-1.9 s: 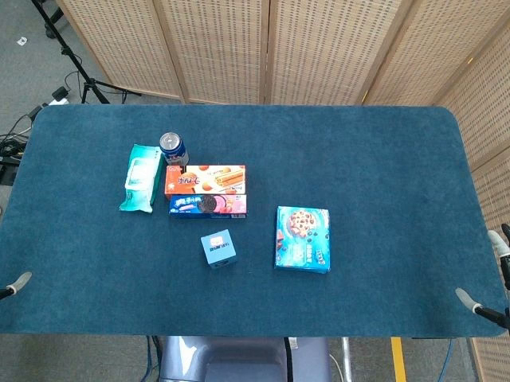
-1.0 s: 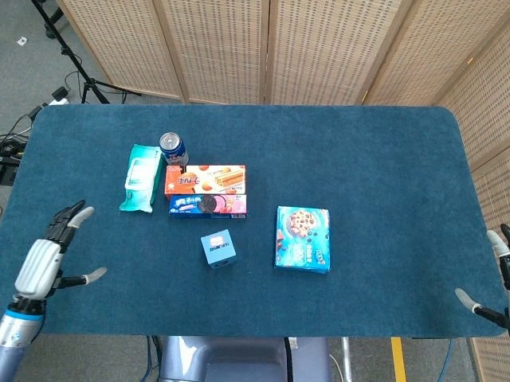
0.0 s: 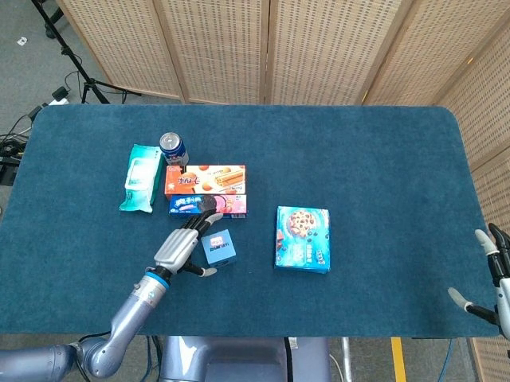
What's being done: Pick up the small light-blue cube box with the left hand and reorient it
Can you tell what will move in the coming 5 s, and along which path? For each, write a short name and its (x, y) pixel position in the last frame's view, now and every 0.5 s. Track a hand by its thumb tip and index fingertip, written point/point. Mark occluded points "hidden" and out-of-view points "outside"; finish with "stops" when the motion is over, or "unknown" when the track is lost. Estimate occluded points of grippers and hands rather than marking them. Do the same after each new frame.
small light-blue cube box: (218, 248) (218, 246) (207, 245) (159, 259) (122, 279) (126, 266) (122, 263) (121, 263) (121, 263) (119, 265) (140, 262)
left robot hand: (216, 270)/(222, 215) (223, 262)/(223, 216) (210, 262)/(216, 226) (160, 278)/(174, 242) (125, 294)/(139, 260) (124, 281)/(142, 250) (102, 279)/(125, 230) (100, 283)/(126, 233) (115, 284)/(142, 236) (111, 281)/(130, 247) (130, 279)/(141, 244)
right robot hand: (449, 289)/(477, 230) (451, 288)/(480, 229) (449, 289)/(477, 230) (442, 289)/(466, 231) (440, 288)/(463, 230) (439, 288)/(461, 230) (438, 290)/(461, 231) (441, 290)/(465, 232) stops

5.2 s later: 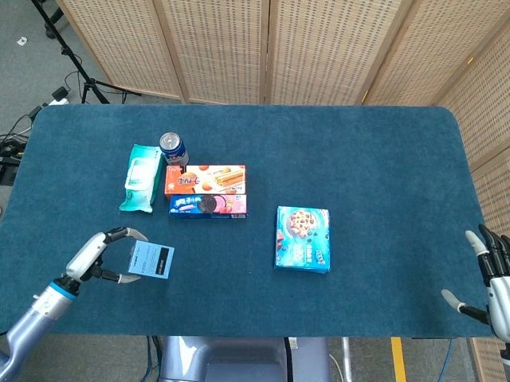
small light-blue cube box: (151, 259) (165, 259) (158, 263) (151, 260) (151, 260) (150, 260) (149, 258) (154, 245) (158, 251) (164, 255) (159, 257)
left robot hand: (140, 278)/(147, 241) (155, 274)/(162, 242) (149, 278)/(155, 246) (135, 286)/(142, 232) (147, 282)/(163, 231) (151, 279)/(165, 235) (149, 275)/(160, 242) (151, 263)/(153, 228) (158, 267)/(160, 233) (162, 271)/(166, 237) (154, 278)/(154, 229)
right robot hand: (442, 290)/(467, 232) (441, 288)/(465, 229) (444, 288)/(469, 229) (447, 289)/(476, 230) (451, 288)/(481, 229) (452, 287)/(482, 228) (450, 288)/(479, 229) (446, 289)/(473, 230) stops

